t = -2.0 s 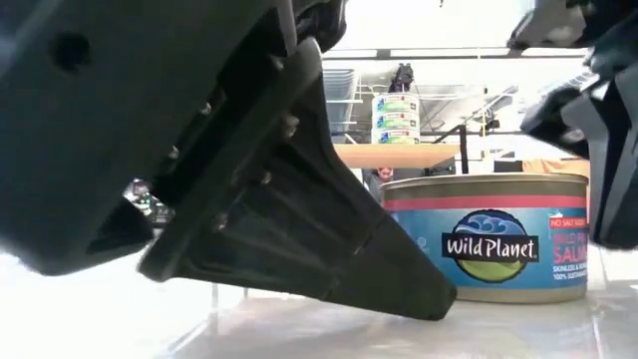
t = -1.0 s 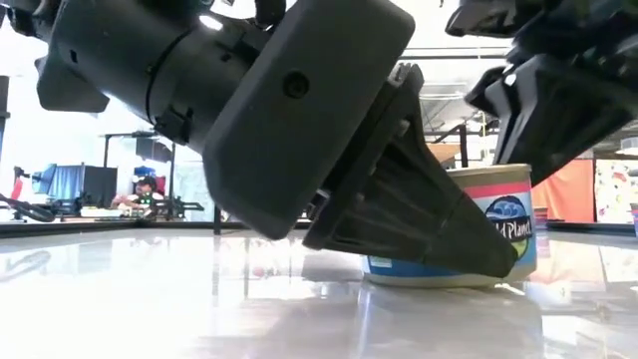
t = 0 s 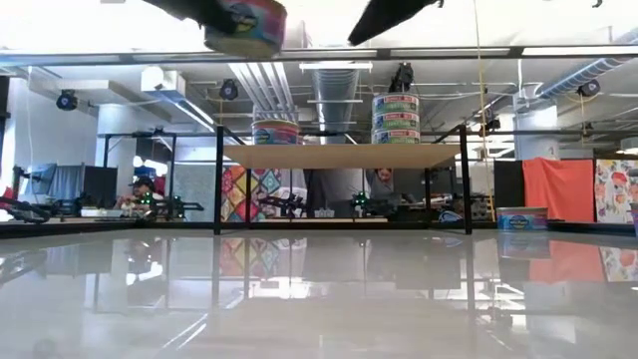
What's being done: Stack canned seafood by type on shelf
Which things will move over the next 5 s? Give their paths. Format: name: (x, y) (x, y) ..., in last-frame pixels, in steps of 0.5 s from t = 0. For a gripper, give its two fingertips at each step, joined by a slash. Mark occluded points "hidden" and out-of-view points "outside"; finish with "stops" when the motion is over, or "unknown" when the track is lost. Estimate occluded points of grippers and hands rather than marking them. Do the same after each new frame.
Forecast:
blue and pink salmon can: (246, 27) (257, 54) (268, 82) (276, 104) (276, 106) (276, 108) stops
robot's left gripper: (267, 50)/(238, 32) (258, 60)/(237, 43) (275, 104)/(261, 91) (287, 121)/(274, 109) (285, 123)/(274, 112) (283, 124)/(272, 112) (284, 124)/(272, 112) (277, 121)/(265, 110) (266, 109)/(256, 98) (250, 114)/(243, 105) (257, 117)/(257, 114)
robot's right gripper: (356, 41)/(356, 41) (288, 49)/(288, 49) (282, 50)/(282, 50) (272, 84)/(272, 84) (272, 99)/(272, 99) (270, 96)/(270, 96) (269, 95)/(269, 95) (271, 117)/(271, 117) (270, 107)/(270, 107) (295, 103)/(295, 103) (302, 113)/(302, 113)

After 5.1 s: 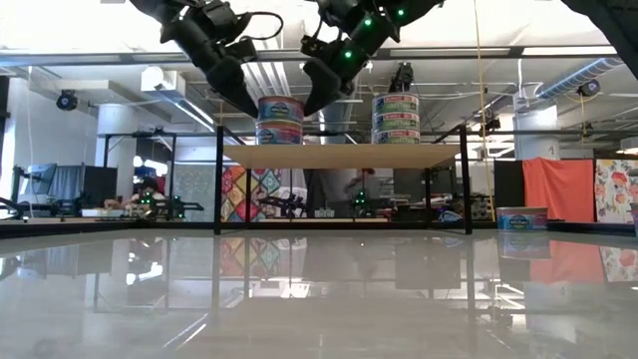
blue and pink salmon can: (636, 220) (636, 220) (636, 220) (636, 220) (636, 220) (636, 220) (636, 220) (636, 220) (598, 224) (551, 226) (505, 227)
robot's left gripper: (258, 116)/(258, 113) (254, 116)/(257, 118) (255, 117)/(257, 115) (256, 117)/(257, 114) (244, 92)/(246, 90) (265, 37)/(249, 15) (258, 49)/(220, 12) (247, 43)/outside (253, 103)/(222, 32) (287, 150)/(256, 83) (348, 185)/(366, 172)
robot's right gripper: (302, 113)/(302, 113) (306, 115)/(306, 115) (306, 113)/(306, 113) (307, 111)/(307, 111) (315, 83)/(315, 83) (326, 16)/(326, 16) (551, 122)/(551, 122) outside (620, 212)/(620, 212) (596, 108)/(596, 108) (590, 213)/(590, 213)

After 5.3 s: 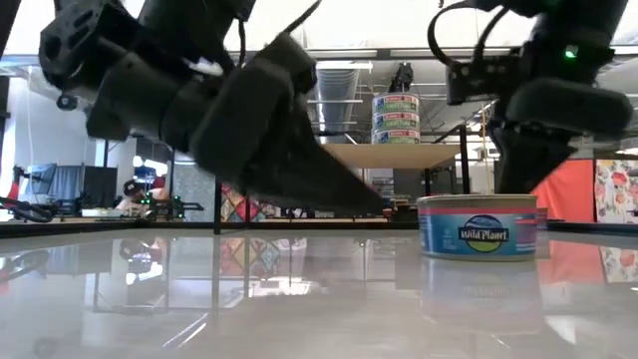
blue and pink salmon can: (477, 227) (480, 227) (476, 228) (473, 209) (386, 125) (287, 21) hidden (251, 16) (263, 87) (265, 112) hidden
robot's left gripper: (365, 207)/(381, 202) (384, 230)/(404, 233) (453, 247)/(487, 258) (462, 246)/(502, 249) (377, 153)/(397, 124) (294, 46)/outside outside (255, 34)/(261, 15) (260, 95)/(272, 87) (262, 119)/(273, 109) (268, 125)/(278, 116)
robot's right gripper: (505, 213)/(505, 213) (556, 216)/(556, 216) (530, 225)/(530, 225) (524, 229)/(524, 229) (470, 85)/(470, 85) outside outside outside (317, 34)/(317, 34) (298, 61)/(298, 61) (276, 79)/(276, 79)

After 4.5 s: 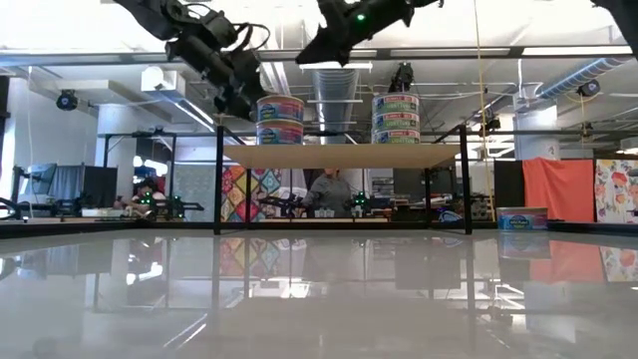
robot's left gripper: (262, 119)/(273, 109) (268, 125)/(278, 116) (269, 126)/(275, 118) (273, 135)/(279, 128) (275, 137)/(281, 129) (260, 126)/(264, 118) (245, 125)/(255, 120) (246, 131)/(258, 129) (242, 134)/(256, 134) (233, 112)/(246, 105) (238, 97)/(245, 78)
robot's right gripper: (298, 61)/(298, 61) (276, 79)/(276, 79) (268, 103)/(268, 103) (272, 110)/(272, 110) (279, 119)/(279, 119) (281, 120)/(281, 120) (274, 111)/(274, 111) (302, 118)/(302, 118) (304, 121)/(304, 121) (319, 100)/(319, 100) (317, 105)/(317, 105)

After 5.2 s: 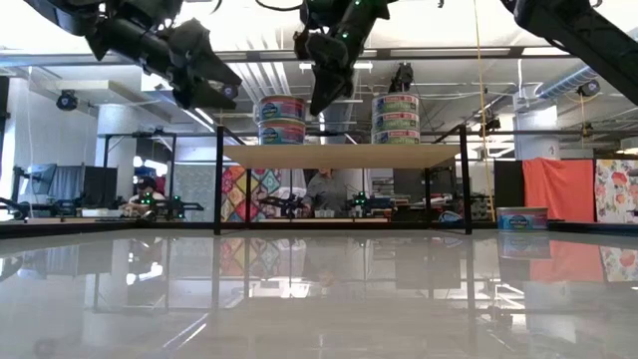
robot's left gripper: (237, 105)/(242, 84) (237, 111)/(242, 89) (243, 100)/(246, 74) (252, 82)/(247, 53) (262, 42)/(248, 2) (290, 33)/outside (309, 24)/outside (337, 29)/outside (340, 35)/outside (330, 57)/outside (327, 60)/outside
robot's right gripper: (314, 112)/(314, 112) (306, 126)/(306, 126) (302, 125)/(302, 125) (318, 86)/(318, 86) (357, 9)/(357, 9) outside outside (526, 31)/(526, 31) (509, 96)/(509, 96) (522, 158)/(522, 158) (505, 182)/(505, 182)

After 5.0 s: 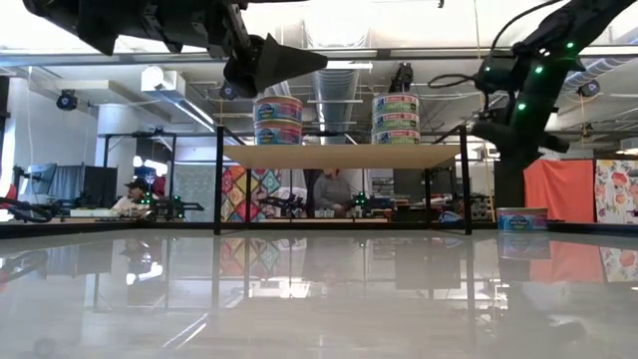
blue and pink salmon can: (522, 219) (522, 219) (525, 220) (519, 221) (509, 223) (449, 225) (425, 225) (423, 225) (413, 225) (398, 225) (397, 225)
robot's left gripper: (327, 60)/outside (326, 58)/outside (313, 77)/(303, 22) (292, 62)/(278, 4) (300, 78)/(305, 23) (309, 150)/(345, 109) (343, 206)/(402, 185) (319, 214)/(369, 205) (314, 215)/(357, 203) (336, 223)/(384, 226) (361, 227)/(397, 247)
robot's right gripper: (505, 182)/(505, 182) (511, 193)/(511, 193) (540, 222)/(540, 222) (546, 228)/(546, 228) (550, 236)/(550, 236) (427, 170)/(427, 170) (497, 209)/(497, 209) (477, 225)/(477, 225) (479, 201)/(479, 201) (449, 229)/(449, 229) (452, 230)/(452, 230)

